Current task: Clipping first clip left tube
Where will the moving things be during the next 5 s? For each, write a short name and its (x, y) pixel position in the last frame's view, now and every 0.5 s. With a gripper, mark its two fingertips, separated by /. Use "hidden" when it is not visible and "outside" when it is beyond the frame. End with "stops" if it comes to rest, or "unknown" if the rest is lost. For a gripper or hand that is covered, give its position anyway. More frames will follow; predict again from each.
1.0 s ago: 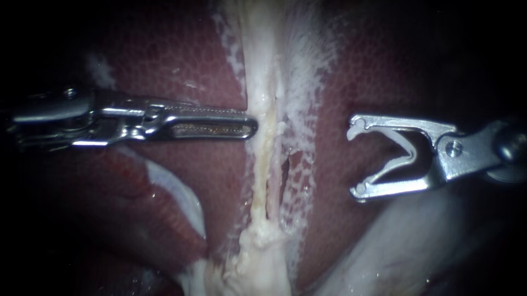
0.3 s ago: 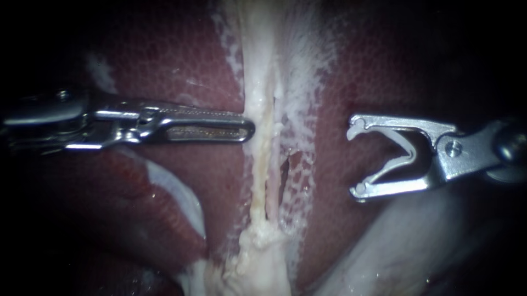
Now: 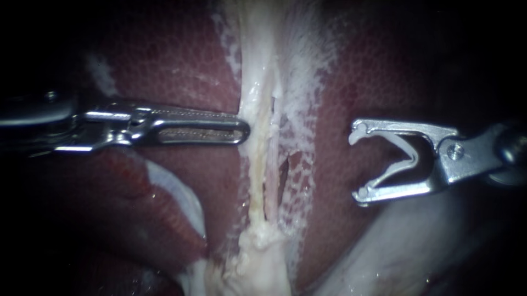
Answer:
white surgical clip: (384, 162) (380, 169) (368, 178) (334, 187) (300, 197) (276, 206) (269, 214) (258, 227) (245, 229) (241, 231) (239, 232)
yellowish tissue tube: (259, 159) (246, 159) (244, 160) (243, 161) (243, 162) (243, 163) (243, 164) stops
left gripper: (249, 132)/(243, 124) (230, 124)/(225, 118) (226, 127)/(221, 120) (227, 130)/(222, 123) (228, 133)/(222, 125) stops
right gripper: (353, 124)/(355, 200) (348, 132)/(353, 207) (336, 144)/(342, 217) (304, 157)/(308, 224) (272, 169)/(274, 232) (252, 181)/(251, 239) (248, 191)/(245, 246) (235, 209)/(237, 260) (220, 213)/(225, 262) (214, 221)/(218, 255) (211, 231)/(212, 246)

